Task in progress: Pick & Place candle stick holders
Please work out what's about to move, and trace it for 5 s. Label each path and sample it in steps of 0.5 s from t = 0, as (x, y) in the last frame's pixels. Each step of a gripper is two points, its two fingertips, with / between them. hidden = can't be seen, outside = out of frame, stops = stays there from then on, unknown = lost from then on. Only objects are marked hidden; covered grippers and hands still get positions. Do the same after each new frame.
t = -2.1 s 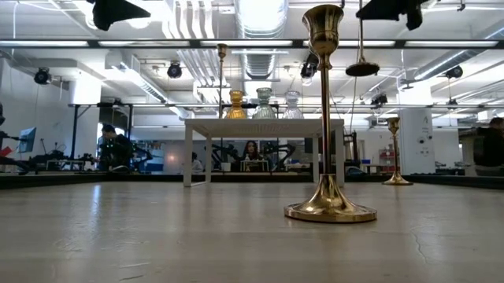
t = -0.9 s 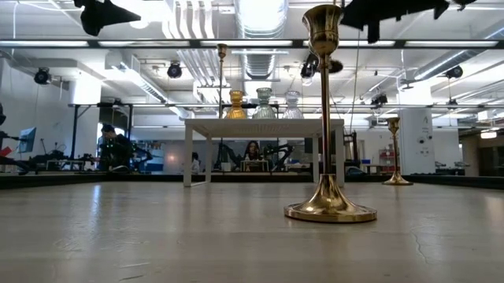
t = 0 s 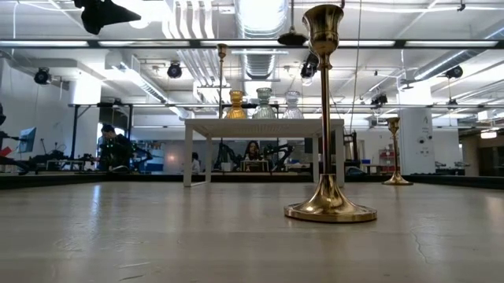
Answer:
tall brass candlestick holder: (292, 9) (278, 28) (289, 51) (303, 64) (305, 75) (304, 80) (303, 83) stops
robot's right gripper: outside (277, 19)/(277, 19) (288, 48)/(288, 48) (301, 62)/(301, 62) (303, 74)/(303, 74) (303, 78)/(303, 78) (302, 83)/(302, 83) (301, 86)/(301, 86) stops

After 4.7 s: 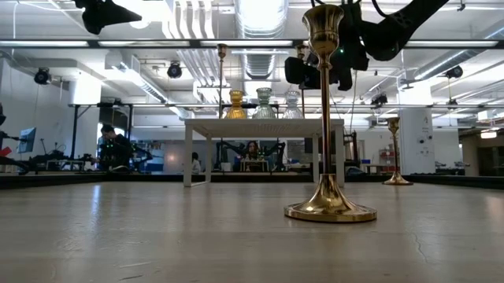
robot's right gripper: (301, 89)/(301, 89) (300, 90)/(301, 90) (299, 93)/(303, 93) (296, 91)/(307, 92) (316, 71)/(326, 73) (390, 64)/(397, 67) (403, 111)/(412, 114) (398, 135)/(411, 138) (394, 141)/(411, 142) (392, 143)/(408, 144) (384, 146)/(397, 145)

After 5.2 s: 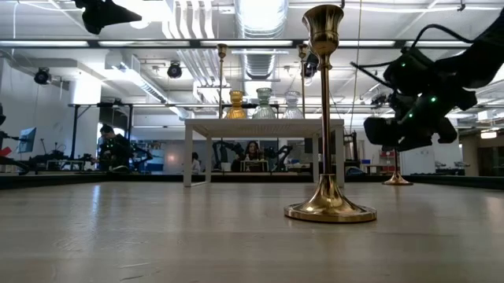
short brass candlestick holder: (395, 152) (391, 152) (390, 150) (392, 126) (379, 71) (342, 54) (317, 65) (308, 73) (309, 77) (306, 79) (303, 81)
robot's right gripper: (383, 150)/(396, 150) (384, 151)/(385, 150) (386, 151)/(386, 151) (387, 128)/(388, 128) (374, 69)/(374, 69) (337, 58)/(338, 58) (309, 67)/(309, 68) (304, 77)/(304, 77) (305, 81)/(305, 81) (298, 82)/(299, 82) (298, 82)/(299, 82)

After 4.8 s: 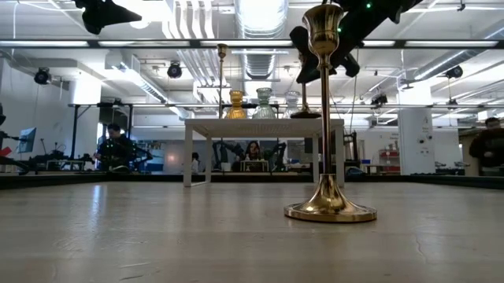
robot's right gripper: (299, 82)/(299, 82) (295, 80)/(295, 81) (293, 88)/(293, 88) (294, 89)/(294, 89) (294, 90)/(295, 90) (291, 90)/(298, 92) (293, 82)/(307, 87) (342, 40)/(350, 52) outside outside (309, 21)/(299, 32)

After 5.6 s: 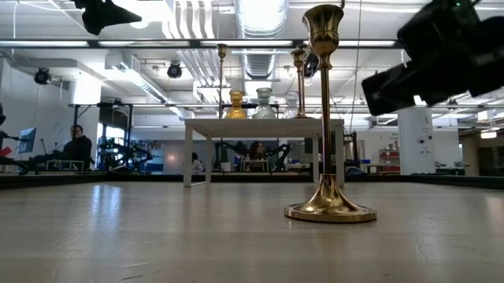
short brass candlestick holder: (327, 114) (327, 114) (327, 114) (324, 114) (318, 113) (313, 112) (315, 112) (317, 112) (314, 111) (313, 111) (298, 102)
robot's right gripper: (392, 87)/(379, 92) (389, 136)/(370, 140) (400, 137)/(364, 143) (334, 118)/(311, 126) (323, 123)/(317, 125) (315, 119)/(315, 119) (338, 131)/(334, 133) (334, 95)/(305, 113) (310, 112)/(304, 116) (315, 107)/(302, 116) (304, 97)/(291, 107)

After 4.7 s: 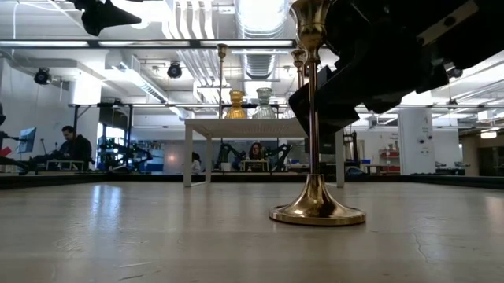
short brass candlestick holder: (314, 111) (288, 96) (252, 80) (214, 74) (215, 76) (216, 73) (227, 48) (229, 42) stops
robot's left gripper: (139, 23)/(142, 8) (139, 23)/(142, 8) (139, 23)/(142, 8) (139, 23)/(142, 8) (139, 23)/(143, 8) (155, 35)/(159, 21) (143, 37)/(159, 27) (154, 52)/(167, 42) (183, 50)/(197, 38) (208, 51)/(220, 37) (220, 47)/(231, 33)
robot's right gripper: (320, 101)/(303, 113) (293, 106)/(291, 107) (245, 81)/(245, 81) (209, 69)/(209, 69) (210, 68)/(210, 69) (210, 69)/(210, 69) (224, 37)/(224, 37) (223, 30)/(223, 31) (223, 31)/(223, 31) (225, 35)/(225, 36) (225, 34)/(225, 35)

